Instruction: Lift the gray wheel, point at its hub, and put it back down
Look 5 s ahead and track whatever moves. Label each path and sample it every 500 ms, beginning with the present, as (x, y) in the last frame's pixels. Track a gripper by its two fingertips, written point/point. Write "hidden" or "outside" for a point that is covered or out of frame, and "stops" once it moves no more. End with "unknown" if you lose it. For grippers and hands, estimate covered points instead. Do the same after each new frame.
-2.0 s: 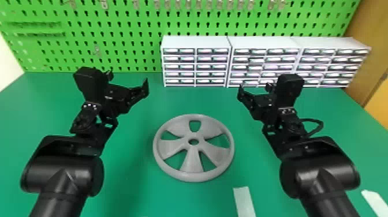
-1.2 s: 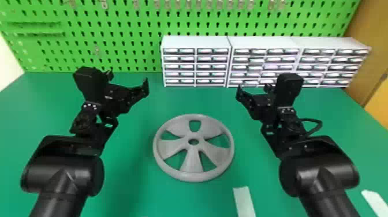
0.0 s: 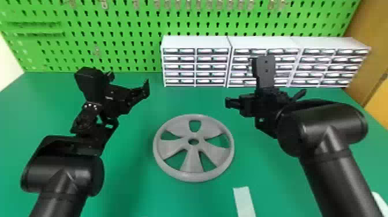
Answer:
gray spoked wheel: (193, 147) (193, 147) (193, 147) (193, 147) (193, 147) (193, 147) (198, 147) (202, 149) (205, 141) (210, 115) (216, 80)
robot's left gripper: (117, 73)/(149, 80) (119, 74)/(150, 81) (120, 75)/(151, 83) (122, 75)/(153, 83) (123, 75)/(154, 83) (124, 75)/(154, 83) (124, 75)/(155, 84) (125, 76)/(155, 84) (125, 77)/(155, 85) (124, 79)/(154, 87) (125, 80)/(155, 89)
robot's right gripper: (229, 98)/(255, 95) (224, 114)/(249, 111) (222, 128)/(246, 125) (226, 138)/(250, 134) (228, 140)/(251, 137) (228, 142)/(251, 138) (232, 143)/(247, 141) (238, 140)/(241, 140) (238, 135)/(240, 135) (247, 104)/(250, 104) (259, 73)/(262, 73)

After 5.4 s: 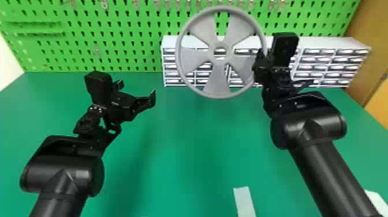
gray spoked wheel: (221, 52) (220, 42) (219, 32) (221, 29) (221, 29) (220, 30) (219, 31) (218, 32) (211, 35) (204, 38) (198, 41)
robot's left gripper: (127, 82)/(156, 91) (128, 83)/(157, 92) (130, 87)/(159, 96) (134, 81)/(163, 92) (144, 75)/(172, 88) (151, 71)/(165, 77) (164, 77)/(164, 77) (171, 72)/(172, 73) (195, 60)/(195, 60) (197, 54)/(197, 55) (198, 46)/(198, 46)
robot's right gripper: (263, 47)/(267, 47) (266, 26)/(270, 26) (270, 20)/(274, 20) (274, 19)/(279, 19) (274, 17)/(278, 17) (272, 18)/(276, 18) (271, 20)/(275, 20) (269, 20)/(273, 20) (262, 21)/(267, 20) (255, 21)/(259, 20) (247, 23)/(252, 23)

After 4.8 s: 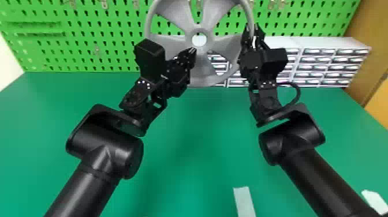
gray spoked wheel: (199, 39) (195, 42) (194, 42) (194, 42) (197, 42) (204, 37) (206, 36) (206, 38) (201, 43) (195, 50) (194, 78)
robot's left gripper: (197, 50)/(198, 50) (198, 43)/(198, 43) (198, 45)/(198, 45) (198, 45)/(199, 45) (203, 43)/(203, 44) (191, 46)/(192, 46) (142, 51)/(143, 52) (80, 54)/(81, 54) (68, 53)/(69, 54) (71, 54)/(71, 54) (72, 55)/(72, 55)
robot's right gripper: (250, 22)/(254, 22) (245, 25)/(249, 24) (244, 25)/(249, 24) (245, 25)/(249, 25) (248, 25)/(252, 24) (256, 21)/(260, 21) (258, 20)/(262, 20) (257, 22)/(262, 21) (255, 23)/(260, 22) (241, 36)/(245, 36) (231, 68)/(234, 67)

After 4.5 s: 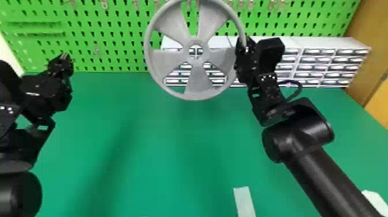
gray spoked wheel: (195, 50) (194, 78) (192, 107) (191, 136) (192, 141) (192, 146) (193, 150) stops
robot's left gripper: (71, 54)/(71, 54) (72, 55)/(72, 55) (74, 56)/(75, 56) (78, 57)/(79, 57) (81, 58)/(82, 58) (84, 59)/(84, 59) (85, 59)/(85, 59) (85, 60)/(86, 60) (87, 61)/(88, 61) (106, 65)/(107, 65) (113, 63)/(127, 65)
robot's right gripper: (241, 36)/(245, 36) (231, 68)/(234, 67) (229, 98)/(232, 98) (225, 122)/(228, 122) (225, 130)/(228, 130) (225, 135)/(227, 135) (225, 136)/(228, 136) (221, 135)/(235, 132) (225, 118)/(245, 115) (244, 84)/(266, 84) (248, 65)/(273, 65)

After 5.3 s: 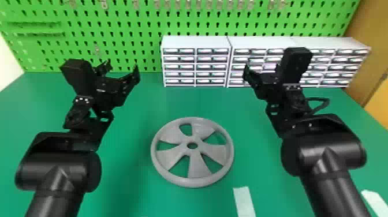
robot's left gripper: (113, 63)/(139, 66) (125, 62)/(154, 66) (122, 64)/(150, 68) (118, 56)/(146, 60) outside outside outside outside outside stops
robot's right gripper: (249, 64)/(277, 64) (247, 73)/(281, 73) (249, 75)/(284, 74) (250, 67)/(285, 66) (258, 17)/(297, 17) outside outside outside outside outside outside

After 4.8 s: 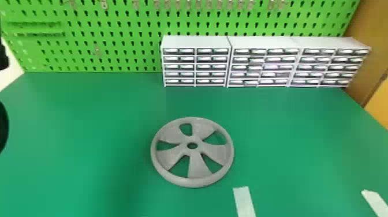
robot's left gripper: outside outside outside outside outside outside outside (107, 33)/(147, 39) (112, 67)/(146, 72) (111, 73)/(144, 78) (109, 71)/(143, 76)
robot's right gripper: outside outside outside outside outside outside (251, 22)/(293, 20) (237, 54)/(275, 51) (239, 80)/(272, 80) (239, 86)/(271, 84) (240, 86)/(272, 85)

